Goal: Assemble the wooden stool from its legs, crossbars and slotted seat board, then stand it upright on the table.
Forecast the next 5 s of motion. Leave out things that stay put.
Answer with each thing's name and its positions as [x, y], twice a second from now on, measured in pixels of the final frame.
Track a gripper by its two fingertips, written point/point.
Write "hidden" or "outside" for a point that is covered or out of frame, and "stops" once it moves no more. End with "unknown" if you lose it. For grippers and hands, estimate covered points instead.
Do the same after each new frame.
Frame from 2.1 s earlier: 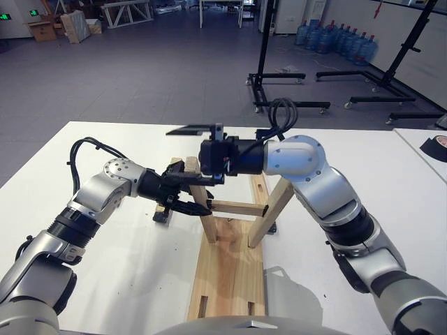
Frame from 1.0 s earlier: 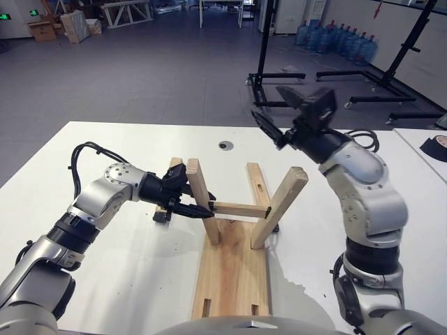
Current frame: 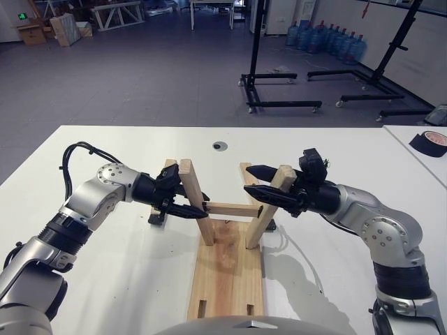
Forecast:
wooden stool seat with two legs and crossbar: [228, 242] [220, 240] [216, 237] [213, 235] [214, 236] [216, 236] [215, 229] [213, 219] [212, 209] [213, 203] [214, 199]
left gripper: [208, 216]/[210, 200] [198, 211]/[200, 197] [192, 225]/[192, 207] [190, 227]/[187, 206] [207, 183]/[199, 164] [224, 139]/[212, 121] [224, 150]/[211, 135] [218, 175]/[206, 162] [213, 200]/[202, 190] [185, 202]/[172, 197] [150, 199]/[135, 198]
right gripper: [244, 188]/[246, 169] [233, 196]/[233, 175] [236, 204]/[240, 180] [237, 206]/[244, 180] [228, 185]/[236, 157] [219, 163]/[229, 134] [217, 176]/[227, 149] [217, 196]/[226, 173] [217, 217]/[225, 198] [217, 212]/[228, 195] [218, 200]/[232, 185]

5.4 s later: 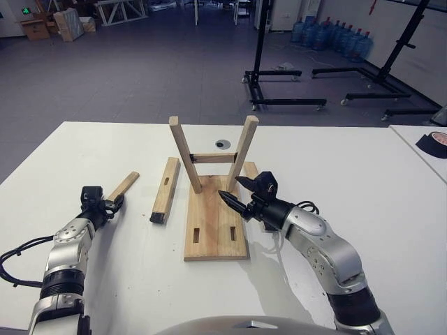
short wooden crossbar: [122, 189] [131, 150] [141, 112] [177, 134] [213, 155] [264, 165] [279, 172] [271, 170] [269, 170] [276, 172] [281, 174]
slotted wooden leg: [260, 195] [260, 195] [260, 195] [260, 195] [260, 195] [260, 195] [260, 195] [256, 194] [256, 193] [266, 194] [276, 197]
left gripper: [123, 196]/[106, 200] [134, 164]/[118, 162] [145, 131]/[131, 124] [175, 152]/[163, 142] [206, 172]/[196, 159] [197, 175]/[182, 162] [190, 166]/[172, 155] [188, 162]/[170, 151] stops
right gripper: [219, 191]/[235, 177] [221, 177]/[236, 169] [223, 163]/[236, 160] [223, 152]/[233, 152] [223, 141]/[230, 143] [266, 148]/[272, 150] [279, 157]/[288, 159] [272, 156]/[281, 158] [269, 156]/[279, 158] [274, 158]/[285, 159] [277, 161]/[288, 161]

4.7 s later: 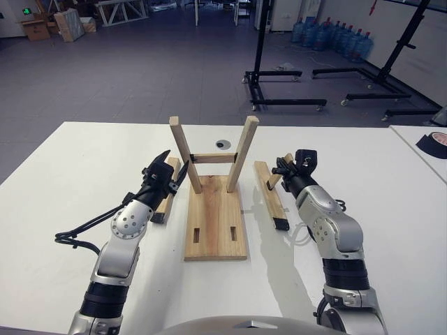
short wooden crossbar: [279, 172] [282, 174] [284, 173] [282, 173] [282, 173] [282, 172] [280, 171] [282, 167] [298, 145] [309, 107] [268, 112]
slotted wooden leg: [271, 195] [279, 198] [279, 197] [279, 196] [280, 197] [280, 195] [279, 194] [278, 189] [286, 164] [271, 124] [209, 139]
left gripper: [189, 160]/[170, 149] [189, 160]/[170, 149] [188, 162]/[169, 152] [188, 163]/[170, 153] [191, 165]/[173, 156] [193, 167]/[175, 157] [192, 171]/[174, 162] [190, 175]/[172, 167] [193, 169]/[175, 162] [194, 160]/[179, 153] [187, 159]/[192, 149]
right gripper: [277, 158]/[288, 160] [277, 162]/[288, 162] [277, 163]/[293, 161] [286, 126]/[303, 124] [276, 115]/[294, 112] [269, 123]/[285, 120] [275, 155]/[294, 155] [281, 195]/[305, 199] [285, 177]/[305, 179] [274, 154]/[291, 152] [231, 183]/[242, 168]

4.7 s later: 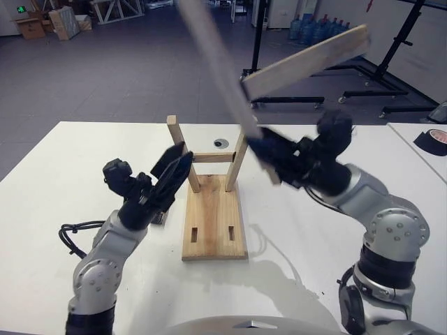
short wooden crossbar: [305, 64] [244, 145] [242, 163] [235, 162] [210, 159] [219, 191] [217, 192] [220, 195] [224, 194] [226, 190] [224, 196]
slotted wooden leg: [228, 80] [196, 178] [201, 194] [194, 189] [166, 170] [180, 195] [179, 193] [183, 194] [186, 193] [186, 189] [187, 195]
left gripper: [192, 152]/[184, 142] [183, 163]/[197, 153] [203, 174]/[200, 165] [197, 173]/[193, 164] [179, 166]/[172, 152] [193, 191]/[188, 176] [191, 189]/[188, 174] [195, 190]/[193, 174] [197, 188]/[196, 173] [198, 183]/[197, 169] [198, 188]/[198, 174]
right gripper: [247, 138]/[261, 128] [221, 214]/[229, 195] [221, 224]/[228, 207] [227, 222]/[234, 205] [247, 217]/[252, 202] [223, 228]/[231, 207] [223, 235]/[229, 214] stops

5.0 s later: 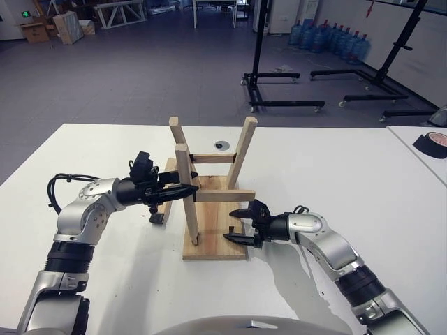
wooden stool seat with two legs and crossbar: [215, 195] [216, 193] [217, 190] [219, 186] [220, 183] [215, 186] [216, 186] [192, 201] stops
short wooden crossbar: [224, 196] [221, 195] [218, 194] [216, 196] [215, 199] [214, 202] [217, 204] [225, 211] stops
slotted wooden leg: [187, 195] [183, 193] [180, 191] [178, 191] [177, 193] [176, 198] [179, 200] [192, 228] stops
slotted wooden leg: [165, 191] [165, 191] [165, 191] [165, 191] [165, 191] [165, 191] [165, 191] [129, 195] [117, 196] [110, 196] [110, 196]
left gripper: [198, 188]/[198, 174] [194, 190]/[194, 174] [190, 192]/[190, 175] [187, 196]/[188, 177] [187, 201]/[187, 182] [187, 206]/[186, 188] [190, 209]/[191, 191] [193, 265]/[193, 242] [173, 226]/[147, 213] [156, 203]/[117, 197] [143, 203]/[111, 201]
right gripper: [223, 235]/[229, 214] [223, 238]/[228, 216] [222, 241]/[227, 218] [223, 245]/[226, 221] [224, 248]/[227, 223] stops

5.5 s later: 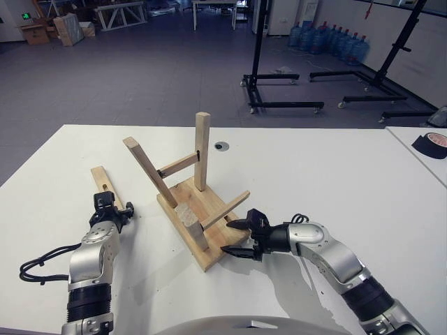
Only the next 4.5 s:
wooden stool seat with two legs and crossbar: [192, 201] [192, 201] [195, 202] [194, 202] [188, 204] [182, 204] stops
short wooden crossbar: [226, 210] [226, 210] [236, 209] [236, 208] [216, 216] [201, 218] [200, 217] [200, 217] [202, 221] [202, 221]
slotted wooden leg: [192, 227] [192, 227] [207, 230] [207, 230] [180, 232] [160, 232] [159, 231] [159, 231] [161, 236] [161, 236]
slotted wooden leg: [110, 195] [110, 192] [78, 59] [154, 139] [181, 178] [181, 154] [192, 143] [208, 155] [221, 168] [222, 168]
left gripper: [130, 204]/[106, 204] [120, 205]/[105, 205] [99, 112]/[77, 119] [147, 181]/[131, 173] [162, 213]/[150, 200] [162, 194]/[148, 181] [169, 187]/[156, 172] [179, 197]/[168, 181] [187, 209]/[179, 192] [189, 204]/[183, 188]
right gripper: [221, 248]/[226, 225] [221, 248]/[226, 225] [237, 242]/[243, 222] [253, 231]/[260, 214] [247, 238]/[254, 220] [239, 243]/[245, 224] [235, 216]/[241, 201] [227, 175]/[234, 165] [220, 162]/[218, 155] [220, 161]/[219, 155]

